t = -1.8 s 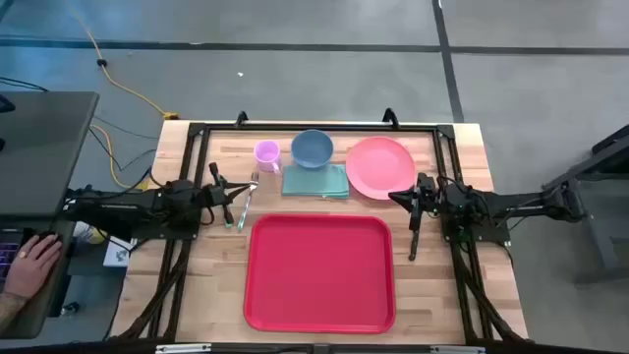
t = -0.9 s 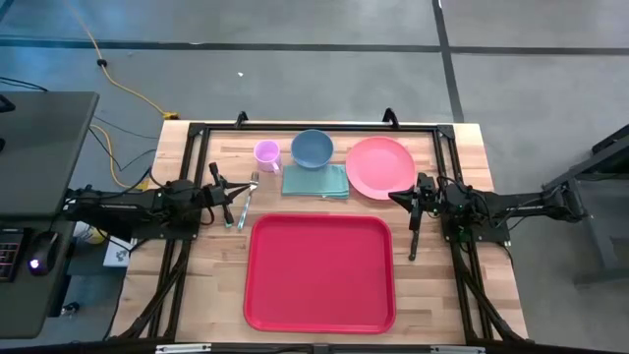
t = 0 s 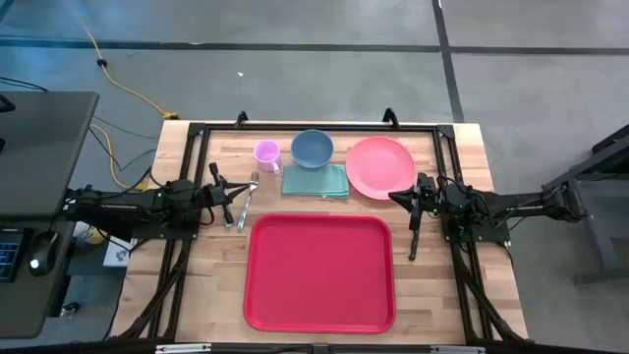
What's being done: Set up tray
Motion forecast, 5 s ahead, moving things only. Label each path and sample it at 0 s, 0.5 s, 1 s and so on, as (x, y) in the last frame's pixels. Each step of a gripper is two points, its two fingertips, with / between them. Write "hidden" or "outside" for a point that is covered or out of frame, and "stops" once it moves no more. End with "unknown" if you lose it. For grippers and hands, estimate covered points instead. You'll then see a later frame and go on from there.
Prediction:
robot's left gripper: (250, 184)/(250, 187) (250, 184)/(250, 187) (249, 183)/(250, 186) (249, 183)/(250, 186) (250, 184)/(250, 186) (240, 171)/(241, 174) (227, 162)/(228, 165) (209, 143)/(210, 146) (221, 130)/(222, 133) (225, 129)/(226, 132) (247, 136)/(247, 144)
robot's right gripper: (388, 194)/(388, 194) (388, 194)/(388, 194) (388, 194)/(388, 194) (388, 194)/(388, 194) (388, 194)/(388, 194) (391, 184)/(391, 184) (399, 175)/(399, 175) (411, 147)/(411, 147) (402, 154)/(402, 154) (418, 167)/(418, 167) (406, 177)/(406, 177)

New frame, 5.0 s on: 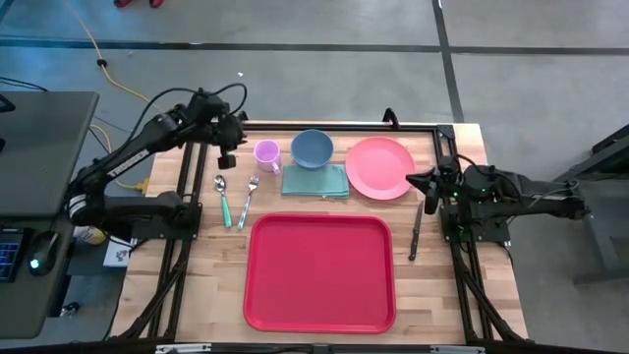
lilac mug: (267, 155) (267, 155) (267, 155) (268, 155) (269, 155) (270, 155) (269, 155) (266, 148) (279, 147) (316, 172) (353, 197)
robot's left gripper: (247, 136)/(247, 144) (250, 143)/(247, 162) (262, 151)/(256, 168) (266, 146)/(260, 162) (268, 150)/(262, 166) (270, 156)/(264, 171) (267, 161)/(265, 164) (259, 162)/(259, 163) (274, 156)/(273, 157) (305, 190)/(304, 191) (346, 213)/(345, 214)

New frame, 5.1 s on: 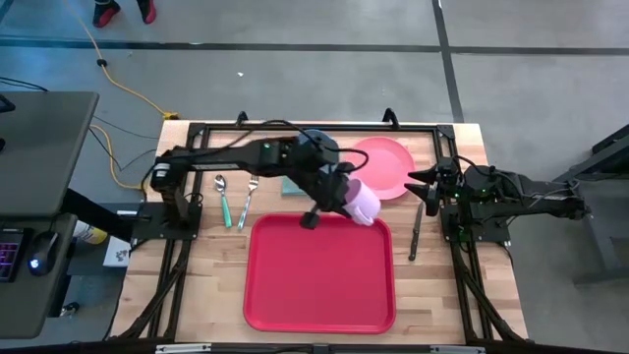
lilac mug: (361, 202) (367, 207) (376, 209) (371, 212) (366, 207) (365, 194) stops
robot's left gripper: (352, 216)/(351, 217) (358, 219)/(357, 220) (369, 221)/(369, 222) (359, 231)/(358, 232) (357, 216)/(356, 217) (356, 201)/(355, 202) (359, 201)/(358, 202) (359, 201)/(358, 203) (361, 201)/(359, 205) (367, 184)/(358, 197) (338, 143)/(330, 165)
robot's right gripper: (404, 184)/(408, 174) (404, 185)/(408, 176) (403, 185)/(408, 176) (401, 186)/(406, 177) (398, 190)/(400, 181) (386, 204)/(386, 193) (372, 217)/(371, 206) (367, 219)/(366, 211) (367, 216)/(367, 215) stops

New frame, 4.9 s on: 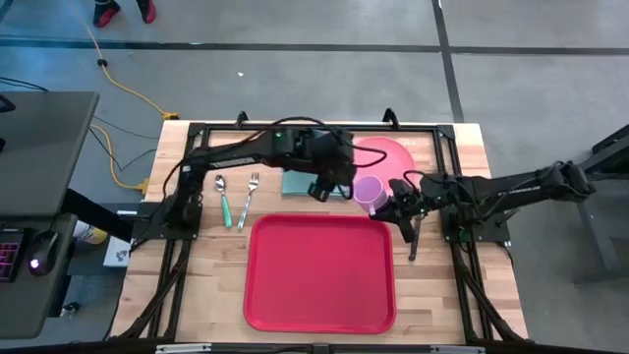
lilac mug: (370, 194) (369, 200) (369, 205) (364, 220) (362, 228) (362, 231) (361, 235) (362, 241) (363, 243) stops
robot's left gripper: (347, 153)/(338, 175) (313, 120)/(311, 143) (306, 113)/(304, 136) (300, 99)/(300, 122) (299, 94)/(298, 117) (302, 92)/(302, 115) stops
robot's right gripper: (369, 218)/(369, 218) (369, 206)/(369, 206) (361, 222)/(361, 222) (347, 250)/(347, 250) (348, 247)/(348, 247) (348, 255)/(348, 255) (348, 260)/(348, 260) (349, 267)/(350, 265) (347, 273)/(351, 266) (349, 274)/(353, 267) (355, 284)/(359, 277)

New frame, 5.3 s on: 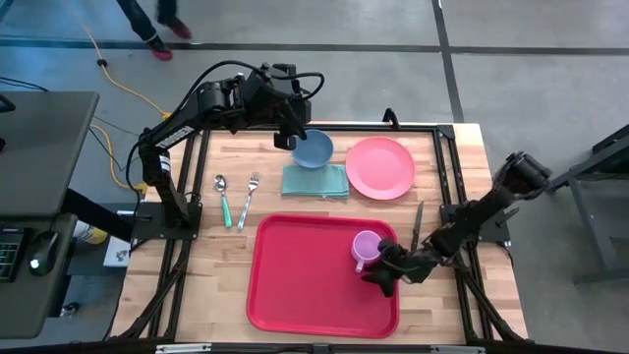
lilac mug: (367, 248) (367, 248) (367, 248) (367, 248) (367, 248) (367, 248) (367, 248) (367, 248) (357, 253) (340, 264) (340, 264)
robot's left gripper: (306, 91)/(306, 115) (306, 92)/(306, 115) (307, 92)/(306, 116) (303, 97)/(302, 120) (296, 102)/(293, 125) (261, 104)/(260, 127) (246, 144)/(246, 166) (249, 156)/(248, 178) stops
robot's right gripper: (360, 280)/(363, 273) (371, 256)/(370, 247) (372, 193)/(378, 184) (383, 167)/(389, 155) (404, 177)/(409, 164) (394, 202)/(398, 191) (394, 211)/(398, 200) (386, 211)/(389, 199) (377, 213)/(380, 201) (378, 207)/(382, 196) (372, 201)/(376, 190)

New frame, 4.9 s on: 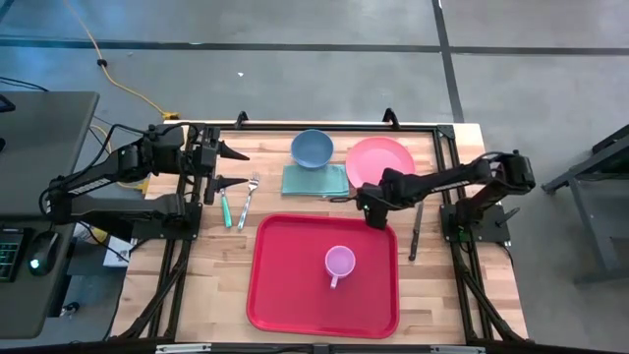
pink plate: (380, 168) (380, 168) (380, 168) (383, 165) (384, 162) (381, 164) (376, 170) (371, 176) (371, 176) (372, 176) (376, 178)
robot's right gripper: (374, 201)/(378, 190) (367, 205)/(371, 194) (368, 200)/(373, 190) (371, 194)/(371, 193) (375, 184)/(375, 183) (361, 164)/(361, 164) (368, 174)/(368, 174) (362, 206)/(363, 204) (352, 210)/(358, 200) (351, 218)/(357, 208) (352, 211)/(359, 202)

